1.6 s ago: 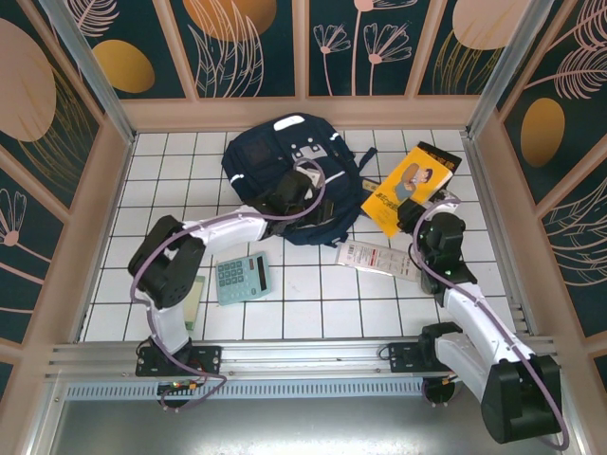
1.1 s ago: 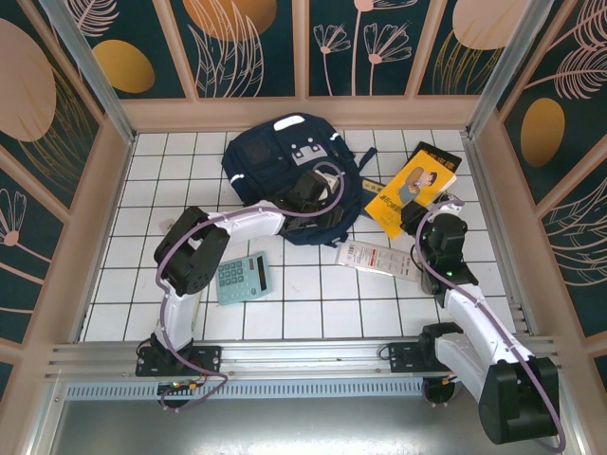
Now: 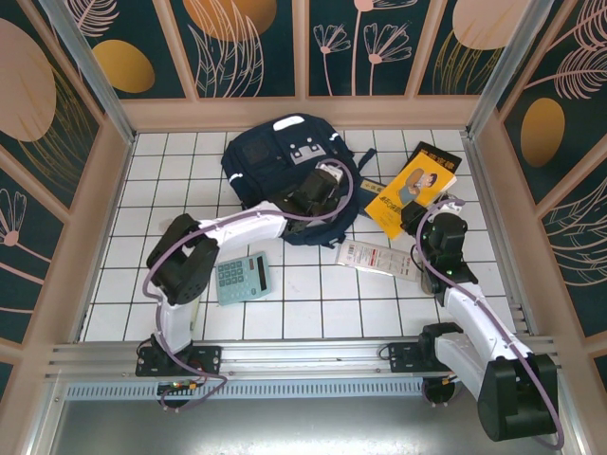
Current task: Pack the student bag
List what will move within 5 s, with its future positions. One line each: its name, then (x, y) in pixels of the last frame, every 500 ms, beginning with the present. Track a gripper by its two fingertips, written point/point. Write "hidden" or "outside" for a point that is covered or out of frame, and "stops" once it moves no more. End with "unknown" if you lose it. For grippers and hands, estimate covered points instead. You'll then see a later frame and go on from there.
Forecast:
navy blue backpack: (292, 178) (290, 182) (289, 185) (289, 186) (289, 185) (290, 185) (289, 186) (282, 191) (275, 194) (271, 196) (269, 197)
yellow book: (410, 194) (374, 199) (339, 205) hidden hidden hidden hidden (296, 163) (288, 164) (282, 166) (279, 167)
teal calculator: (243, 278) (243, 278) (243, 278) (243, 278) (243, 278) (243, 278) (243, 278) (243, 278) (239, 280) (234, 283) (231, 284)
robot's left gripper: (325, 196)/(325, 196) (306, 175)/(307, 175) (308, 152)/(308, 152) (308, 152)/(309, 152) (311, 146)/(312, 146) (312, 145)/(313, 145) (308, 146)/(308, 146) (292, 148)/(292, 149) (270, 153)/(270, 153) (256, 157)/(257, 157) (252, 170)/(253, 170)
robot's right gripper: (410, 203)/(413, 205) (389, 203)/(392, 204) (346, 209)/(348, 211) (326, 191)/(328, 194) (310, 168)/(311, 171) (293, 158)/(295, 161) (289, 156)/(301, 174) (297, 166)/(311, 182) (310, 173)/(327, 186) (335, 171)/(359, 182) (376, 167)/(402, 184)

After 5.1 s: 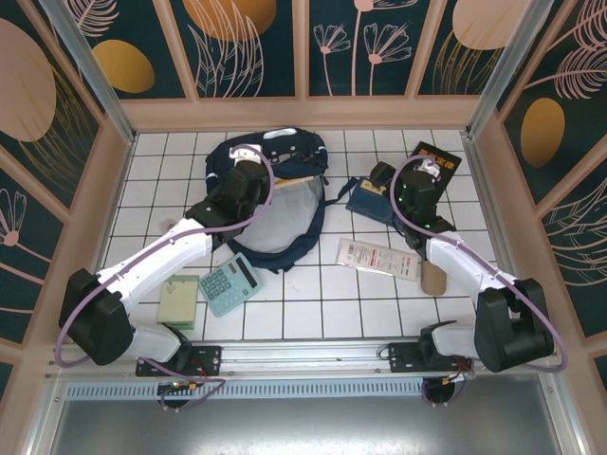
blue book with yellow label: (380, 202) (372, 200) (365, 198) (357, 196) (356, 196) (356, 196) (354, 196) (347, 197) stops
robot's left gripper: (252, 171)/(253, 171) (255, 176)/(256, 176) (256, 177)/(257, 177) (257, 177)/(258, 178) (255, 179)/(255, 179) (242, 188)/(247, 188) (263, 182)/(278, 180) (303, 208)/(316, 206) (321, 205)/(333, 203) (321, 208)/(333, 205) (326, 210)/(338, 207)
robot's right gripper: (382, 167)/(407, 184) (402, 175)/(424, 196) (395, 192)/(415, 213) (359, 201)/(380, 218) (366, 186)/(389, 200) (372, 183)/(392, 195) (369, 191)/(385, 201) (356, 200)/(372, 207) (361, 195)/(373, 201) stops

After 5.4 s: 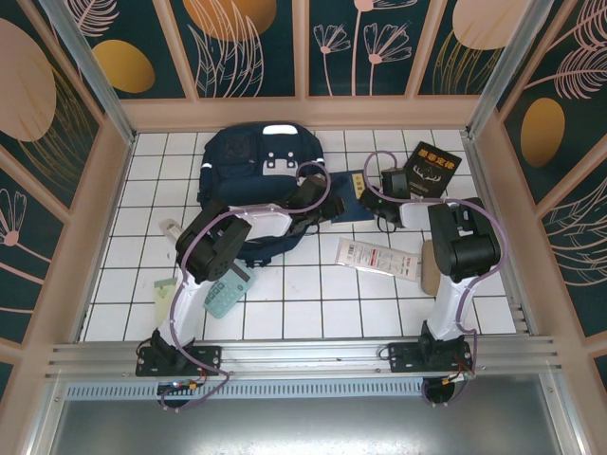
blue book with yellow label: (351, 195) (353, 195) (351, 192) (354, 182) (358, 172) (361, 165) (364, 170) (370, 171) (370, 171) (371, 176) (373, 181)
robot's left gripper: (329, 209)/(340, 206) (333, 209)/(342, 205) (337, 204)/(346, 199) (342, 201)/(343, 200) (343, 194)/(345, 193) (344, 184)/(345, 184) (344, 189)/(345, 189) (348, 189)/(349, 188) (347, 191)/(348, 190) (339, 193)/(348, 191) (289, 178)/(313, 174)
robot's right gripper: (364, 197)/(371, 201) (367, 197)/(374, 201) (365, 198)/(371, 201) (362, 197)/(370, 202) (371, 184)/(386, 194) (377, 178)/(391, 192) (378, 176)/(387, 188) (376, 175)/(380, 183) (377, 172)/(377, 175) (381, 176)/(381, 177) (389, 181)/(390, 182)

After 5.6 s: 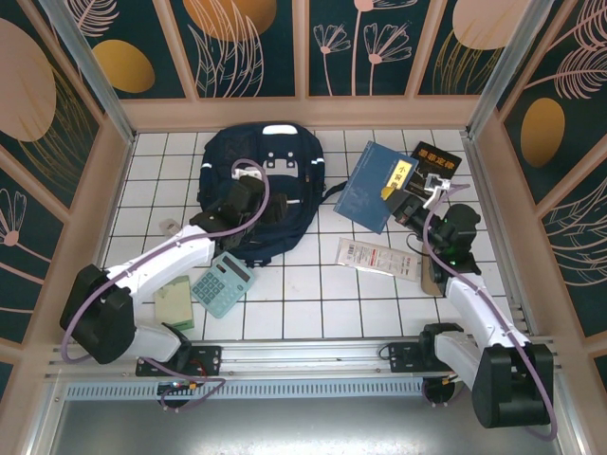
navy blue backpack: (261, 189) (261, 189) (261, 188) (261, 186) (261, 186) (261, 186) (266, 184) (272, 183) (275, 182) stops
blue book with yellow label: (376, 187) (376, 191) (379, 194) (383, 194) (395, 195) stops
robot's left gripper: (253, 200)/(279, 199) (275, 215)/(293, 221) (279, 222)/(293, 231) (306, 216)/(307, 216) (310, 197)/(319, 203) (289, 218)/(303, 228) (301, 219)/(302, 220) (326, 176)/(339, 181) (304, 210)/(319, 220) (312, 213)/(325, 222) (318, 209)/(319, 209)
robot's right gripper: (384, 189)/(385, 190) (383, 192)/(384, 193) (385, 195)/(386, 196) (390, 196)/(391, 197) (401, 197)/(402, 198) (402, 197)/(403, 198) (405, 197)/(406, 198) stops

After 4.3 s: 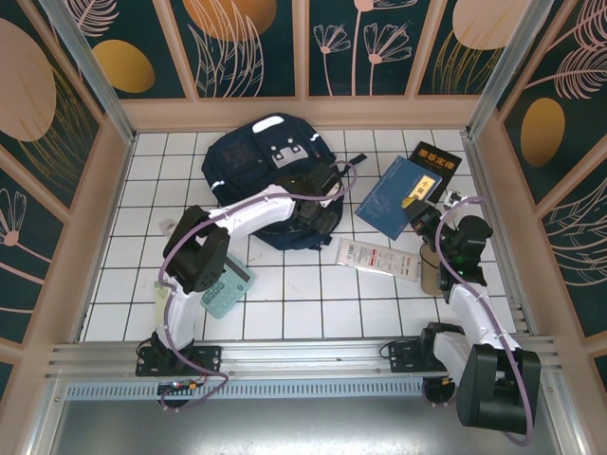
navy blue backpack: (275, 182) (276, 181) (281, 184) (291, 190) (299, 190) (306, 190) (303, 192) stops
blue book with yellow label: (398, 197) (397, 199) (377, 201) (338, 204) hidden hidden hidden hidden hidden hidden hidden
robot's left gripper: (311, 212)/(326, 222) (317, 216)/(318, 216) (317, 171)/(318, 172) (317, 146)/(318, 146) (324, 141)/(325, 141) (325, 142)/(325, 142) (320, 145)/(320, 145) (319, 151)/(320, 151) (318, 175)/(333, 181) (356, 145)/(374, 149) (359, 161)/(377, 164)
robot's right gripper: (406, 200)/(406, 201) (406, 200)/(406, 201) (390, 204)/(391, 205) (337, 195)/(338, 196) (307, 168)/(307, 170) (297, 152)/(305, 171) (313, 170)/(328, 187) (386, 159)/(407, 180) (429, 171)/(451, 195) (440, 169)/(459, 193) (449, 150)/(465, 174)

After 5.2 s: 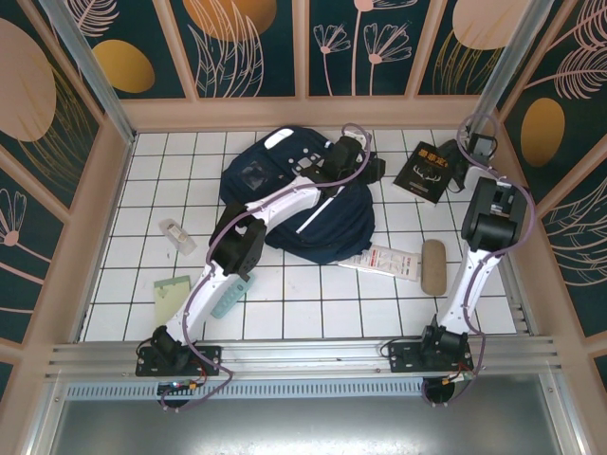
navy blue backpack: (299, 194) (298, 194) (296, 194) (257, 193) (257, 193) (257, 194) (256, 195) stops
black book with orange title: (428, 173) (402, 175) (392, 175) (391, 175) (391, 175) (386, 176) (375, 178) (372, 184) (370, 183) (372, 183) (380, 183)
robot's left gripper: (360, 161)/(379, 163) (365, 164)/(384, 166) (363, 168)/(381, 167) (321, 167)/(339, 164) (346, 165)/(362, 163) (350, 172)/(364, 170) (346, 185)/(360, 183) (343, 183)/(360, 181) (340, 185)/(357, 183) (345, 185)/(360, 182) (354, 181)/(365, 177)
robot's right gripper: (445, 150)/(459, 172) (411, 154)/(427, 173) (401, 160)/(419, 178) (407, 155)/(426, 174) (406, 158)/(425, 177) (391, 162)/(410, 178) (378, 165)/(398, 179) (381, 173)/(400, 185) (387, 188)/(397, 194) (385, 191)/(393, 195) (392, 190)/(399, 195)

